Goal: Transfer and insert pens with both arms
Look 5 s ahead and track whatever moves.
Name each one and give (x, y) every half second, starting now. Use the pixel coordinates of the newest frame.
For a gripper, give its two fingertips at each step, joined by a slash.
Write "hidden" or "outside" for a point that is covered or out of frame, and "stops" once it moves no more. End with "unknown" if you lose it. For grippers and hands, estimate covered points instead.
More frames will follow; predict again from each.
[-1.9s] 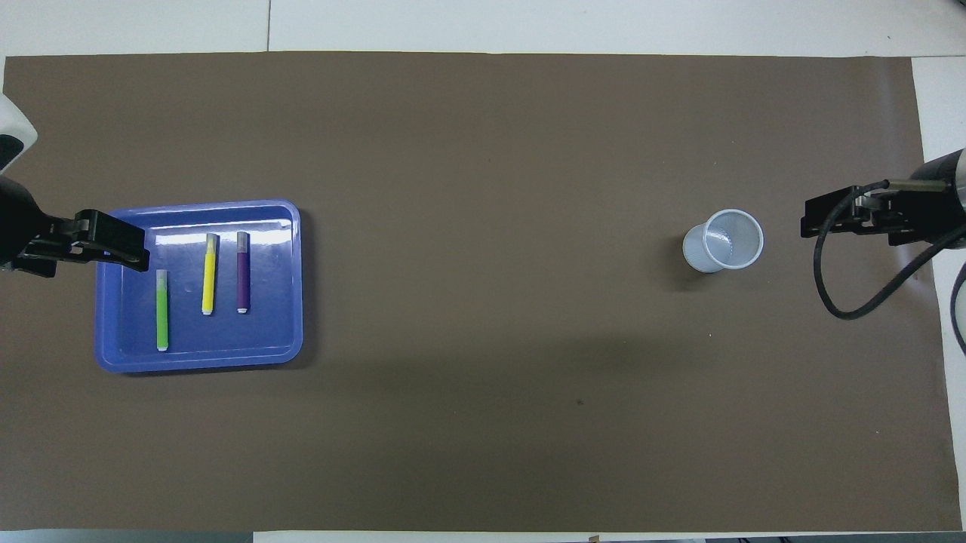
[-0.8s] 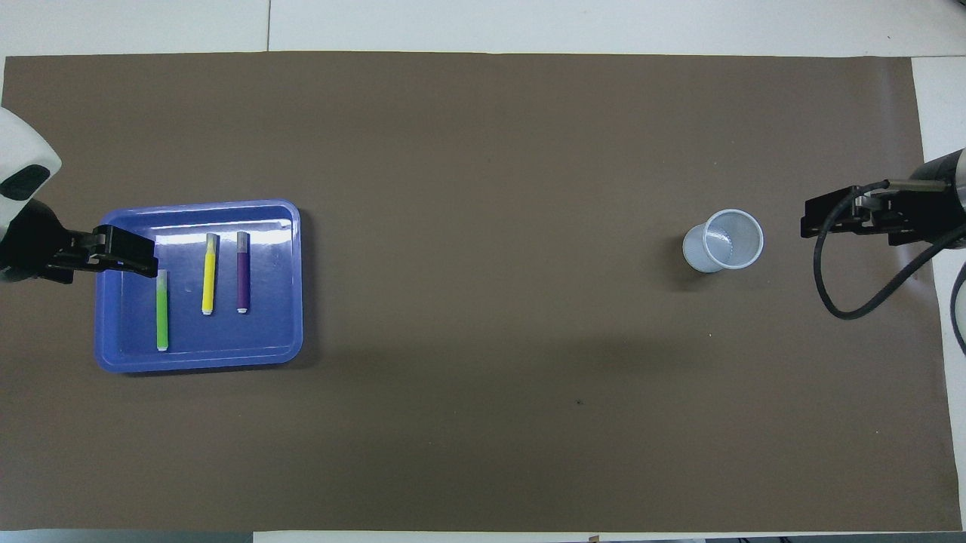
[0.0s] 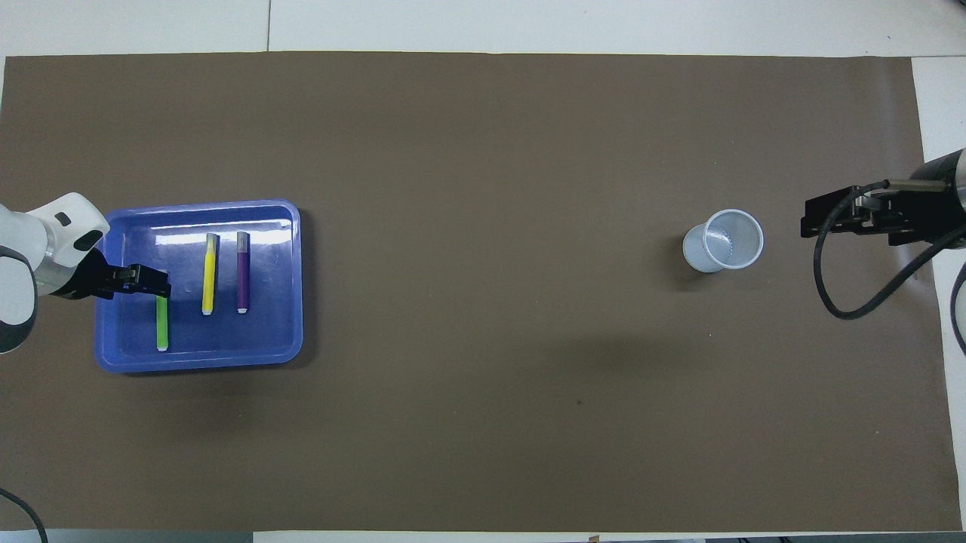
green pen: (162, 311) (162, 311) (162, 311) (162, 311) (157, 308) (152, 297) (223, 274) (325, 252) (419, 250) (491, 265) (508, 270)
robot's left gripper: (163, 289)/(109, 292) (176, 288)/(128, 287) (180, 289)/(139, 288) (167, 286)/(151, 286) (163, 284)/(154, 284) (149, 267)/(139, 268) (216, 244)/(206, 251) (313, 239)/(307, 251) (415, 248)/(412, 261) (472, 262)/(471, 275) (492, 266)/(493, 280)
robot's right gripper: (892, 234)/(809, 228) (892, 234)/(809, 228) (892, 234)/(809, 228) (892, 234)/(809, 228) (890, 234)/(807, 228) (890, 234)/(807, 228) (872, 235)/(789, 230) (763, 231)/(692, 219) (635, 229)/(570, 207) (571, 237)/(505, 215) (551, 258)/(482, 240)

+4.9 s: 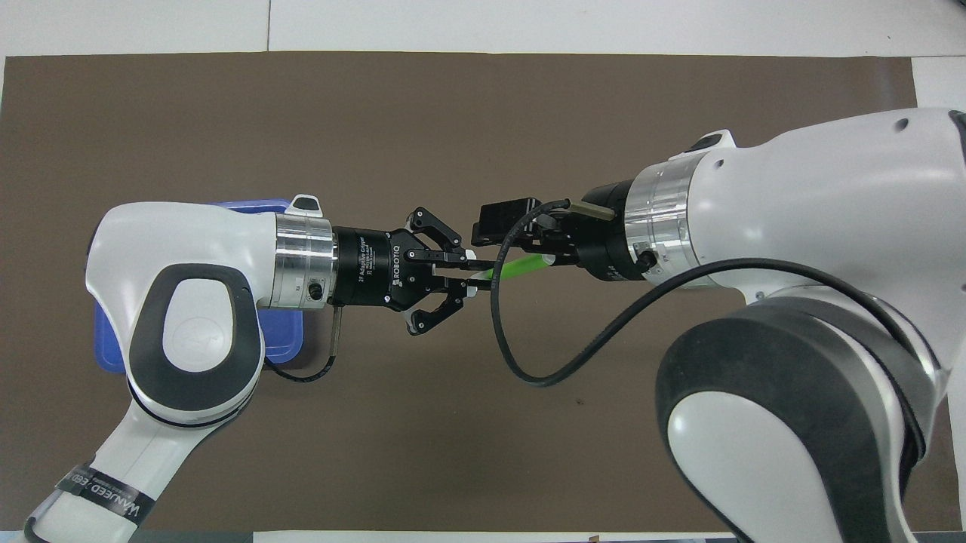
green pen: (509, 270) (507, 271) (507, 269) (506, 264) (522, 257) (568, 244) (656, 232) (723, 235) (758, 238) (755, 241) (753, 245)
robot's left gripper: (492, 266)/(493, 280) (491, 266)/(492, 279) (490, 264)/(491, 278) (490, 261)/(490, 275) (488, 254)/(490, 274) (468, 219)/(476, 297) (392, 202)/(399, 275) (333, 223)/(317, 289) (231, 230)/(189, 274) (206, 256)/(151, 262) (217, 258)/(171, 256)
robot's right gripper: (548, 256)/(481, 237) (564, 273)/(495, 257) (567, 270)/(499, 255) (535, 262)/(517, 259) (534, 259)/(521, 257) (574, 244)/(561, 242) (705, 231)/(693, 231) (780, 234)/(769, 235) (785, 233)/(774, 234) stops

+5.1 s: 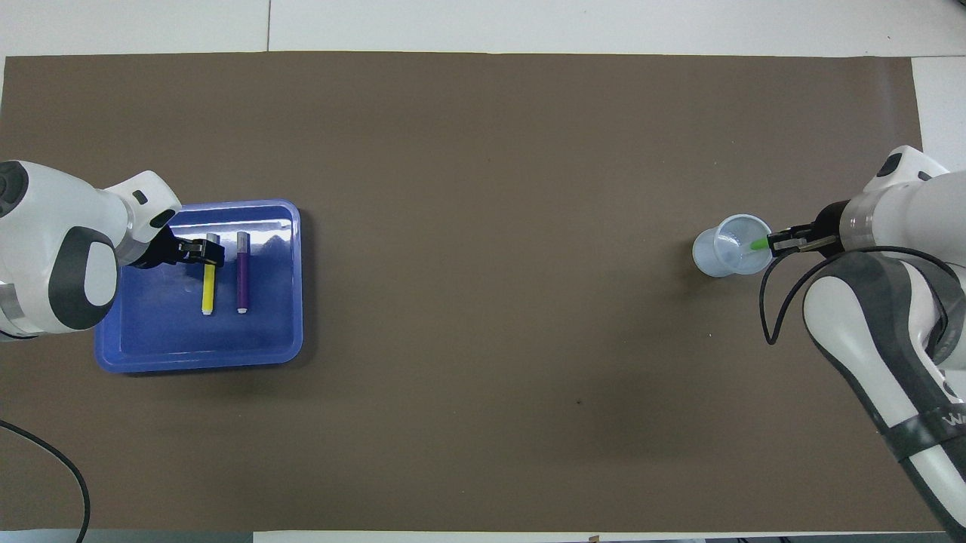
yellow pen: (208, 275) (207, 275) (200, 276) (186, 276) (187, 275) (221, 262) (284, 240) (368, 238) (430, 249) (447, 256) (449, 255)
robot's left gripper: (218, 259)/(173, 257) (211, 261)/(186, 259) (203, 261)/(194, 260) (194, 261)/(185, 261) (188, 256)/(178, 257) (217, 246)/(209, 253) (283, 228)/(280, 239) (369, 231)/(366, 243) (426, 245)/(426, 257) (442, 254)/(443, 266) (441, 252)/(443, 264)
robot's right gripper: (785, 238)/(774, 241) (778, 235)/(768, 238) (777, 235)/(766, 238) (788, 231)/(756, 241) (803, 226)/(750, 241) (808, 203)/(747, 215) (795, 190)/(725, 191) (640, 204)/(572, 190) (530, 221)/(461, 201) (501, 241)/(432, 227) (494, 238)/(449, 230)

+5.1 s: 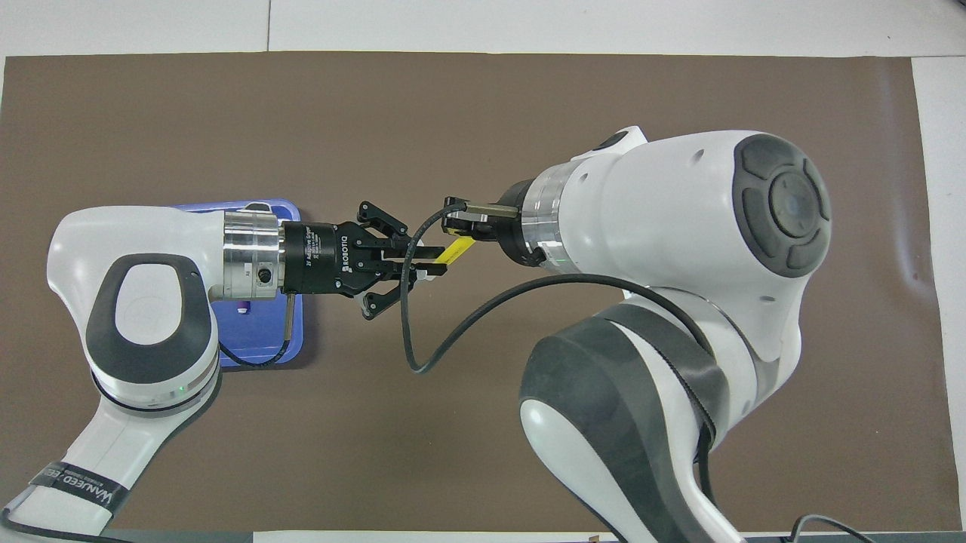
yellow pen: (450, 253) (465, 249) (539, 233) (663, 222) (750, 231) (753, 242) (746, 250) (741, 254) (740, 257) stops
robot's left gripper: (441, 252)/(442, 264) (441, 250)/(443, 263) (425, 220)/(434, 275) (363, 228)/(362, 295) (281, 233)/(254, 290) (260, 263)/(209, 284) (265, 265)/(214, 267) (267, 273)/(219, 269) (273, 276)/(233, 273) (265, 276)/(238, 274) (255, 274)/(246, 273)
robot's right gripper: (484, 232)/(456, 227) (476, 229)/(463, 226) (537, 218)/(525, 217) (675, 195)/(663, 198) (776, 200)/(764, 204) (773, 217)/(761, 220) (770, 230)/(758, 233) (766, 237)/(754, 239) (760, 245)/(748, 246) (767, 245)/(741, 248) (786, 240)/(730, 244)

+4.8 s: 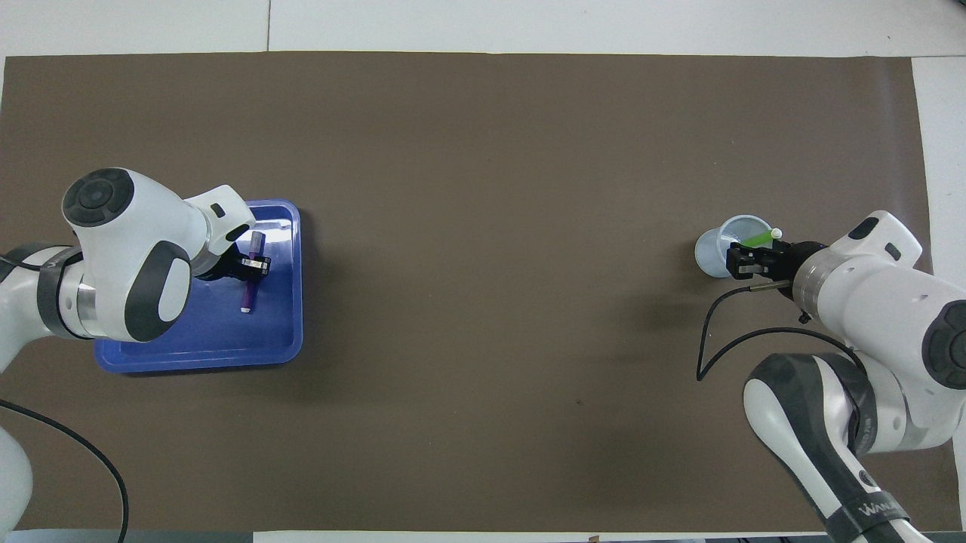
purple pen: (252, 273) (240, 270) (237, 266) (262, 259) (320, 248) (395, 239) (478, 255) (492, 255) (492, 252) (495, 247) (501, 240)
robot's left gripper: (255, 274)/(246, 273) (247, 272)/(238, 272) (234, 263)/(225, 264) (266, 250)/(258, 257) (322, 240)/(318, 251) (402, 227)/(400, 240) (480, 245)/(480, 258) (493, 249)/(493, 262) (492, 244)/(492, 257) (492, 242)/(493, 255) (486, 225)/(489, 250)
robot's right gripper: (775, 245)/(734, 249) (803, 233)/(738, 237) (828, 217)/(755, 220) (851, 209)/(773, 213) (868, 216)/(786, 220) (809, 218)/(729, 218) (638, 215)/(565, 195) (580, 229)/(508, 212) (547, 247)/(478, 232) (517, 239)/(501, 236) (517, 232)/(504, 229)

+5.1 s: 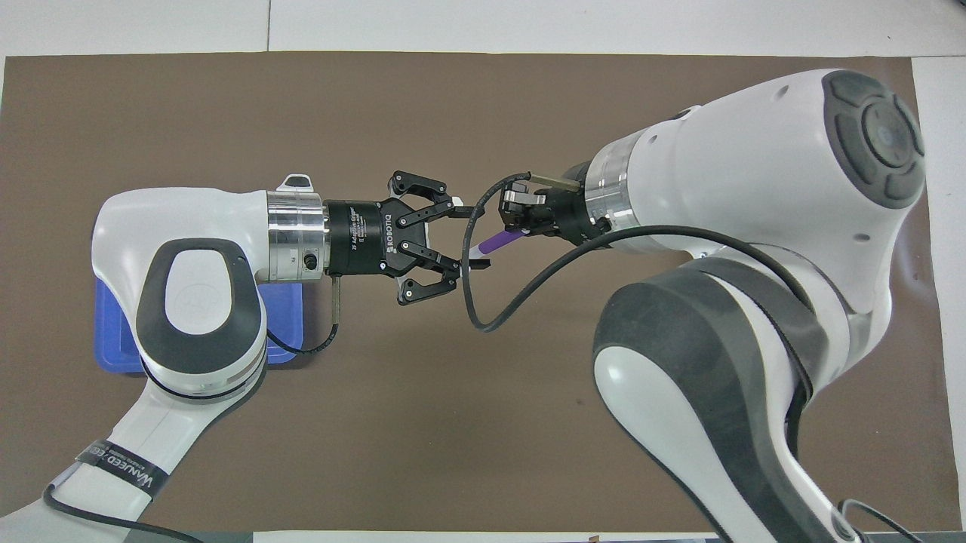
purple pen: (503, 238) (616, 205) (713, 209) (749, 225) (741, 230) (732, 240) stops
robot's left gripper: (481, 213)/(486, 257) (450, 195)/(458, 268) (394, 208)/(377, 272) (289, 216)/(236, 257) (203, 241)/(126, 249) (168, 259)/(85, 257) (151, 247)/(66, 246) (159, 243)/(74, 239) (156, 240)/(71, 237) stops
robot's right gripper: (525, 228)/(512, 225) (640, 190)/(627, 190) (738, 192)/(725, 195) (772, 210)/(760, 213) (762, 215)/(751, 218) (747, 230)/(736, 233) (751, 229)/(740, 232) (750, 228)/(739, 231) (776, 216)/(724, 232) (807, 207)/(745, 219) (858, 205)/(781, 214)

